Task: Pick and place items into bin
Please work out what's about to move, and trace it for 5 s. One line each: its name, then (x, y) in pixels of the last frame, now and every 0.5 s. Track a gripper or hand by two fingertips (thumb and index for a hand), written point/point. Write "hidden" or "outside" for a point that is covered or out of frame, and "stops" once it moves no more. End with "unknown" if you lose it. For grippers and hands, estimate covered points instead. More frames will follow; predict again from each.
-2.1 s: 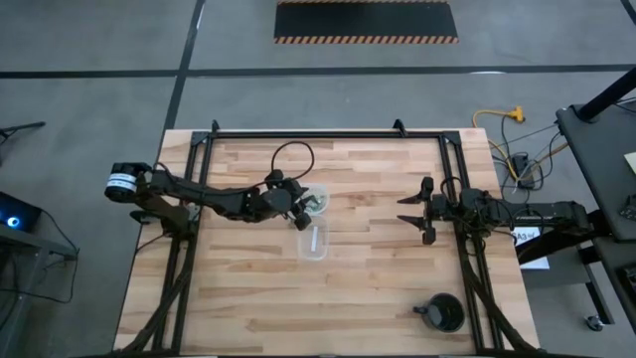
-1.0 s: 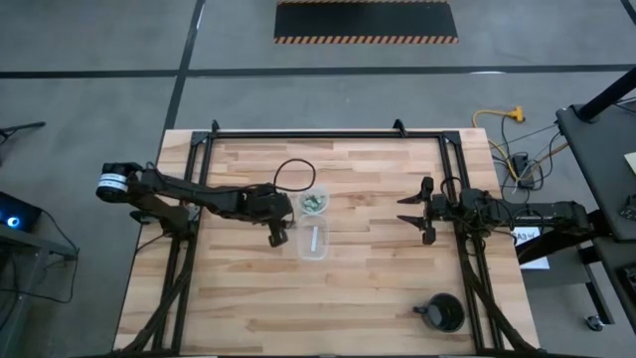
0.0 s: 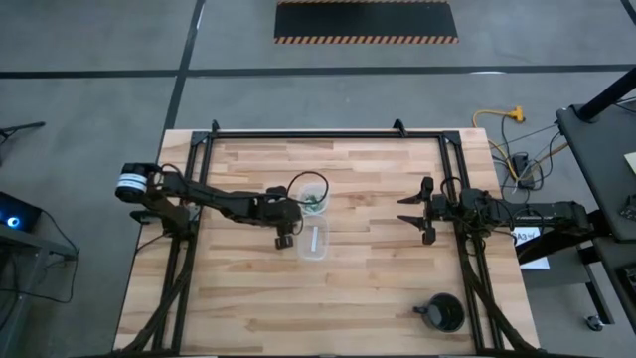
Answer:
robot's left gripper: (297, 215)/(298, 223) (295, 218)/(296, 226) (289, 217)/(289, 218) (297, 204)/(297, 204) (315, 197)/(315, 197) (316, 197)/(316, 197) (314, 194)/(318, 200) (314, 193)/(318, 201) (318, 221)/(318, 229) (315, 218)/(314, 227) (293, 210)/(292, 219)

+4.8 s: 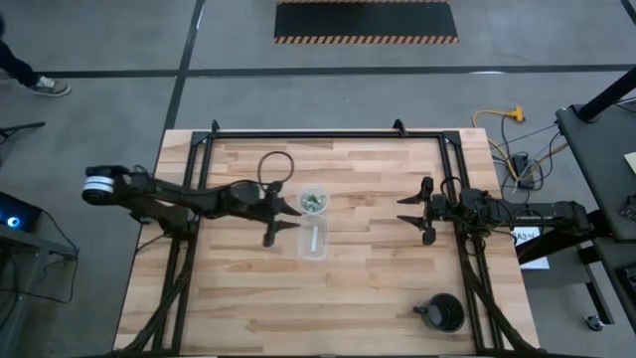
person's hand: outside outside outside outside (94, 47)/(88, 52) (149, 22)/(144, 28) (196, 16)/(191, 24) outside outside outside outside
robot's left gripper: (302, 214)/(301, 222) (279, 208)/(278, 217) (266, 205)/(265, 214) (260, 205)/(259, 214) (250, 205)/(249, 214) (251, 205)/(251, 214) (255, 208)/(254, 217) stops

